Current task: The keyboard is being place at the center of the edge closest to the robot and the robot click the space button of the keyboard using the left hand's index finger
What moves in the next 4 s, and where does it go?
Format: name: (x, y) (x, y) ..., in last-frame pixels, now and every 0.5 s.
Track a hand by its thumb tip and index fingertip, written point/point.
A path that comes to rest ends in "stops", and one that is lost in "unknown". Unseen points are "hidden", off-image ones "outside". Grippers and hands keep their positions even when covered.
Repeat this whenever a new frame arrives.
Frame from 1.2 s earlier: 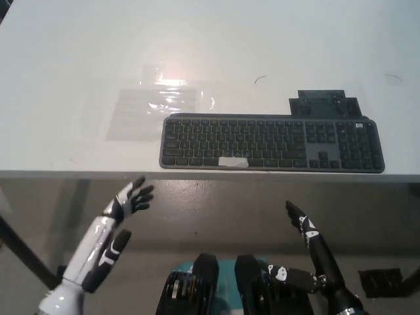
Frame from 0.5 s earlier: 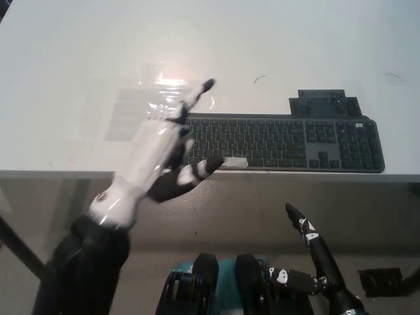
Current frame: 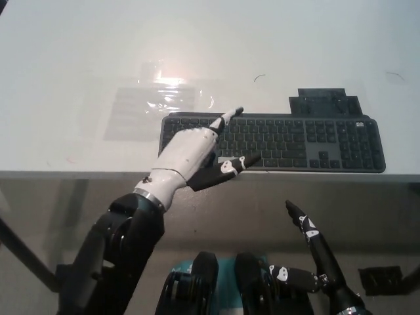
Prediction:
left robot hand: (259, 156)/(241, 109) (250, 182)/(229, 150) (249, 189)/(228, 155) (253, 196)/(230, 159) (264, 233)/(244, 190) (267, 225)/(255, 151) (207, 253)/(207, 186) (161, 259)/(166, 221) (150, 250)/(157, 220)

